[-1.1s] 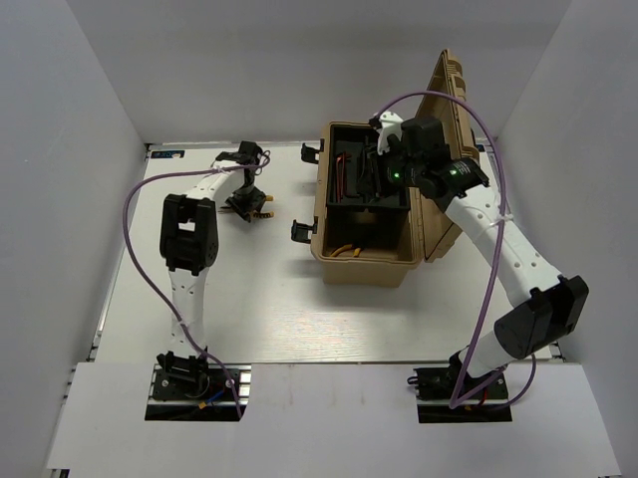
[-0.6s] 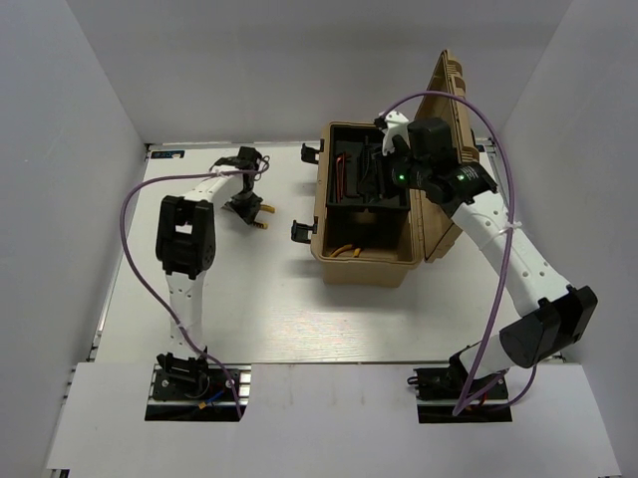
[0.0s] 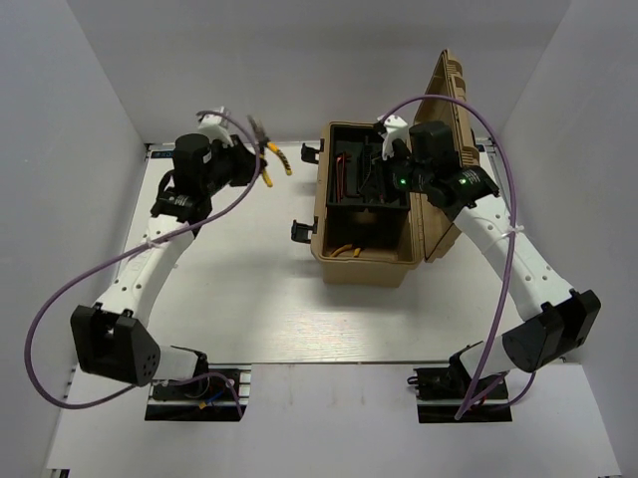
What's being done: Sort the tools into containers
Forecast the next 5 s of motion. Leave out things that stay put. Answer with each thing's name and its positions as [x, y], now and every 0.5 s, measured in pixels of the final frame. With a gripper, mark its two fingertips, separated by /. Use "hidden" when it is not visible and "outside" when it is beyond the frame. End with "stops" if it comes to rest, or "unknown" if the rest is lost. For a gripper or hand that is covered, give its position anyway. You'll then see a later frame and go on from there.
yellow-handled pliers: [270, 152] [336, 196] [356, 220] [344, 247] [344, 247] [344, 247] [344, 247] hidden hidden hidden hidden
tan toolbox with hinged lid: [393, 189] [393, 189] [393, 189] [393, 189] [393, 189] [391, 189] [378, 192] [367, 199] [369, 199] [376, 198] [377, 198]
robot's left gripper: [264, 163]/[266, 163] [333, 202]/[334, 203] [349, 221]/[351, 224] [354, 203]/[354, 203] [266, 197]/[294, 201] [244, 213]/[270, 212] [244, 232]/[271, 230] [250, 231]/[273, 228] [281, 240]/[295, 240] [277, 242]/[300, 242] [244, 211]/[277, 216]
robot's right gripper: [362, 189]/[362, 189] [396, 168]/[396, 168] [404, 165]/[404, 165] [386, 177]/[386, 177] [440, 83]/[440, 83] [514, 105]/[514, 105] [423, 141]/[423, 141] [418, 146]/[418, 146] [436, 162]/[437, 162] [430, 165]/[443, 164] [433, 189]/[466, 185]

